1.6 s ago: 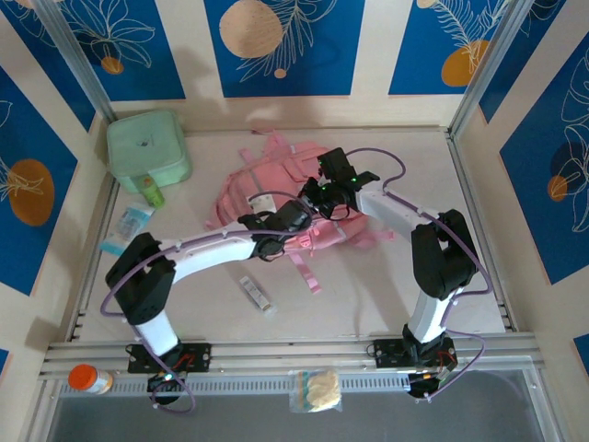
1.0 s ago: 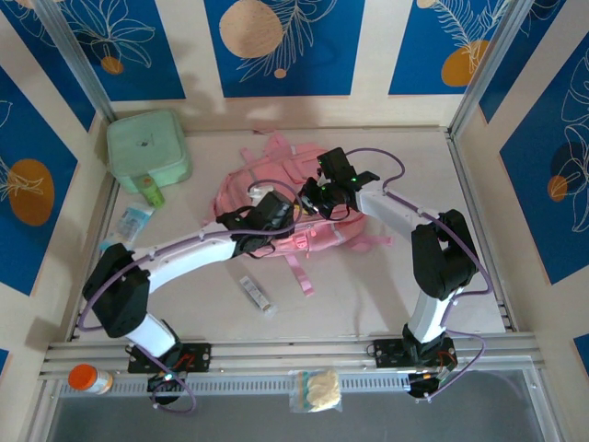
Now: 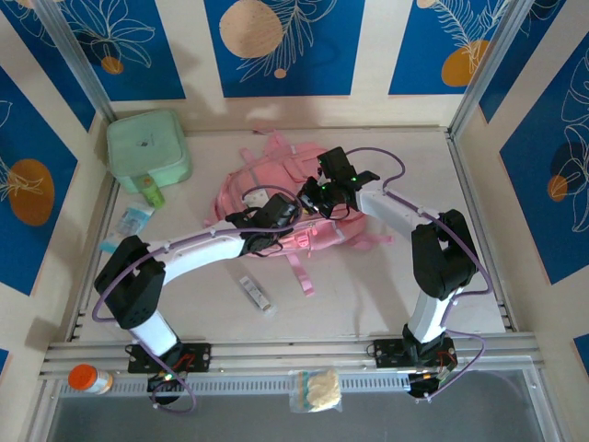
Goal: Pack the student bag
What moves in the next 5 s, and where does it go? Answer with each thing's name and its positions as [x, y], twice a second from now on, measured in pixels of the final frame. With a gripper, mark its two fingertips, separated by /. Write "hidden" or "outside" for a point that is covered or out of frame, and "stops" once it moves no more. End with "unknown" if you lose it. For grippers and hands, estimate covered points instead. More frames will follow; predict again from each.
pink backpack: [288, 199] [289, 198] [291, 197] [300, 195] [295, 197] [292, 197] [292, 197] [294, 199] [302, 196] stops
robot's left gripper: [271, 224]/[280, 220] [272, 223]/[273, 222] [266, 219]/[266, 219] [283, 222]/[283, 222] [298, 224]/[298, 224] [295, 227]/[295, 227] [296, 225]/[296, 225] [281, 224]/[281, 224] [276, 216]/[276, 216] [293, 222]/[293, 222] [284, 216]/[284, 216]
robot's right gripper: [298, 205]/[298, 205] [298, 205]/[298, 205] [298, 201]/[298, 201] [314, 186]/[314, 186] [318, 188]/[329, 198] [303, 201]/[309, 207] [300, 206]/[308, 213] [317, 207]/[318, 207] [339, 182]/[340, 182] [328, 186]/[338, 197] [329, 192]/[330, 193]

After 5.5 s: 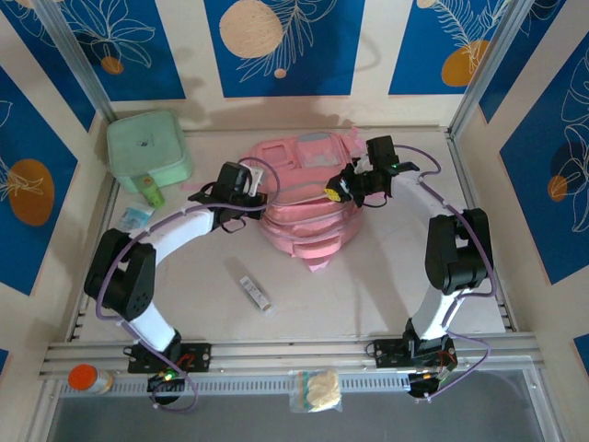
small clear case with white label: [257, 295] [257, 295] [257, 295] [257, 295] [257, 295] [257, 295] [257, 295] [282, 275] [313, 250] [344, 226] [349, 223]
robot's left gripper: [262, 202]/[262, 202] [250, 201]/[261, 202] [225, 239]/[244, 237] [206, 262]/[230, 257] [197, 265]/[224, 257] [195, 266]/[223, 257] [195, 265]/[224, 256] [207, 235]/[236, 235] [263, 200]/[285, 220] [290, 195]/[304, 220] [293, 185]/[300, 198]
robot's right gripper: [326, 192]/[327, 193] [313, 196]/[326, 207] [279, 267]/[304, 258] [264, 317]/[285, 300] [257, 307]/[275, 292] [258, 308]/[272, 294] [261, 305]/[272, 295] [275, 276]/[287, 269] [331, 233]/[345, 233] [346, 228]/[359, 230] [345, 231]/[358, 232]

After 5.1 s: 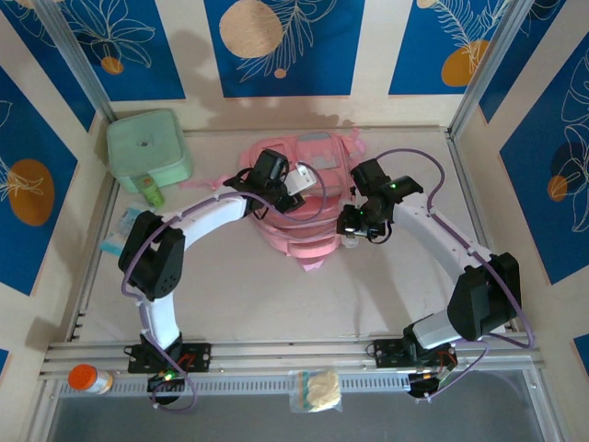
pink backpack: [302, 192] [302, 192] [303, 203] [313, 210] [315, 211] [315, 211] [315, 211] [315, 211] [315, 211] [318, 209] [321, 208]
small clear case with white label: [349, 224] [349, 223] [347, 223] [332, 217] hidden hidden hidden hidden hidden hidden hidden
robot's left gripper: [294, 186]/[300, 198] [301, 200]/[302, 200] [314, 205]/[315, 205] [324, 202]/[325, 202] [324, 201]/[325, 201] [324, 201]/[324, 201] [324, 202]/[325, 202] [307, 210]/[322, 211] [276, 219]/[286, 213] [287, 218]/[296, 211] [295, 217]/[301, 214]
robot's right gripper: [345, 232]/[357, 233] [344, 230]/[357, 232] [342, 228]/[354, 231] [329, 210]/[343, 218] [332, 208]/[337, 213] [334, 208]/[336, 210] [333, 220]/[333, 220] [359, 224]/[360, 224] [339, 245]/[341, 246] [343, 243]/[344, 243] [347, 240]/[348, 241]

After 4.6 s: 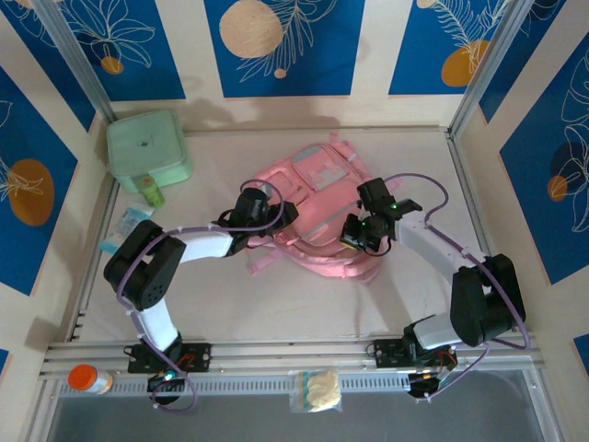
robot's left gripper: [288, 219]/[297, 213] [297, 215]/[300, 213] [297, 214]/[297, 214] [300, 219]/[300, 219] [309, 224]/[309, 224] [308, 225]/[308, 224] [291, 212]/[291, 212] [278, 187]/[284, 186] [273, 215]/[282, 208] [276, 225]/[284, 215] [279, 225]/[284, 217]
robot's right gripper: [344, 242]/[345, 242] [349, 240]/[350, 240] [348, 226]/[350, 227] [344, 222]/[356, 226] [319, 247]/[329, 250] [319, 251]/[322, 252] [329, 247]/[329, 247] [310, 240]/[310, 240] [300, 243]/[301, 243] stops

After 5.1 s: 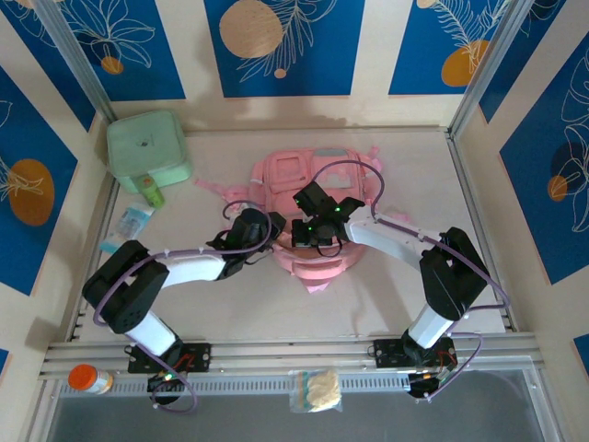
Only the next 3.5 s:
pink backpack: [313, 210] [304, 211] [293, 206] [291, 201] stops
robot's left gripper: [280, 224]/[283, 219] [261, 217]/[262, 217] [244, 206]/[245, 206] [238, 188]/[239, 188] [211, 192]/[234, 188] [160, 227]/[193, 225] [182, 214]/[212, 218] [178, 211]/[209, 213]
robot's right gripper: [299, 241]/[299, 241] [309, 244]/[309, 244] [322, 232]/[323, 232] [316, 224]/[316, 224] [322, 209]/[343, 203] [391, 213]/[423, 220] [378, 211]/[407, 212] [374, 208]/[403, 208]

